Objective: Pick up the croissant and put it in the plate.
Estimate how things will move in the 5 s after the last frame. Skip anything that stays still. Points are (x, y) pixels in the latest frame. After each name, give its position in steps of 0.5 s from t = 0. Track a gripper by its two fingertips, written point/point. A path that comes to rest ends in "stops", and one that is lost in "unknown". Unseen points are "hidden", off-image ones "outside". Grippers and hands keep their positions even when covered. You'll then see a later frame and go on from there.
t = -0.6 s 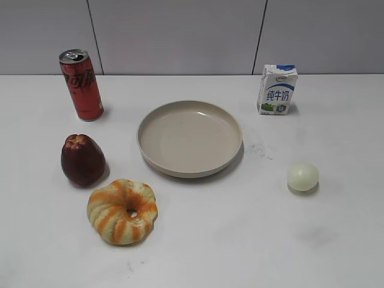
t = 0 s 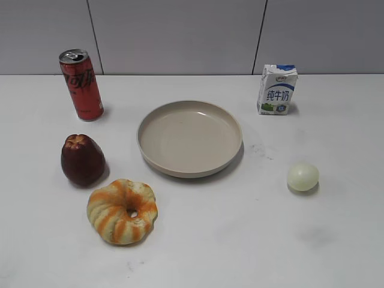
orange-striped ring croissant: (122, 211) (122, 211) (122, 211) (123, 211) (131, 190) (159, 117) (181, 110) (180, 130) (175, 139) stops
robot's left gripper: outside outside (43, 149)/(78, 157) (97, 209)/(127, 221) (112, 210)/(121, 214) (150, 93)/(160, 95) (171, 121)/(179, 123) (161, 122)/(190, 129) (149, 76)/(181, 85) outside/(74, 10) outside

